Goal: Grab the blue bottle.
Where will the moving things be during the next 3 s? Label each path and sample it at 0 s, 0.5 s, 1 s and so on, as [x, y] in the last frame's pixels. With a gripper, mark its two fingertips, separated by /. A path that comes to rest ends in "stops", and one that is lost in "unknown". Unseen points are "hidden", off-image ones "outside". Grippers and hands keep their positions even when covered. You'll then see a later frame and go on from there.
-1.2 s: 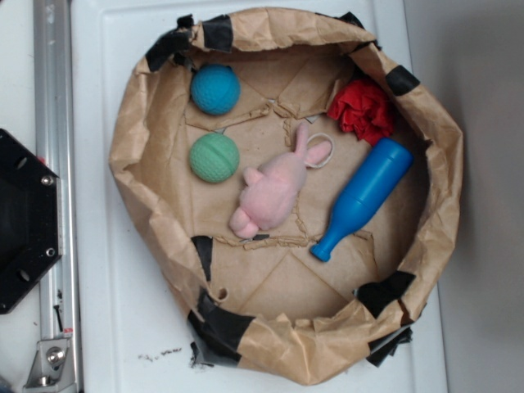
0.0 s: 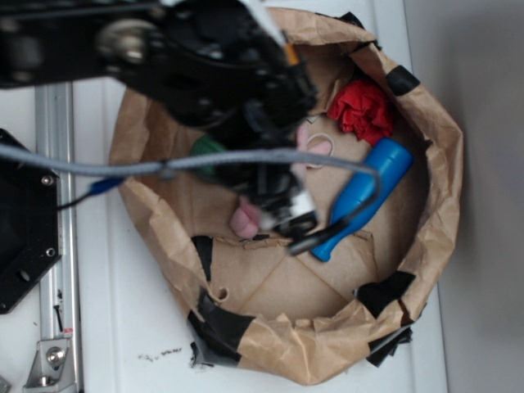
blue plastic bottle: [365, 193] [365, 193] [361, 191] [353, 187] [352, 189] [349, 189] [334, 190]
robot's right gripper: [265, 115]/[297, 196] [344, 136]/[382, 199] [354, 183]/[388, 236] [345, 163]/[356, 189] [331, 98]/[360, 142] [339, 136]/[382, 196] [352, 163]/[381, 217]

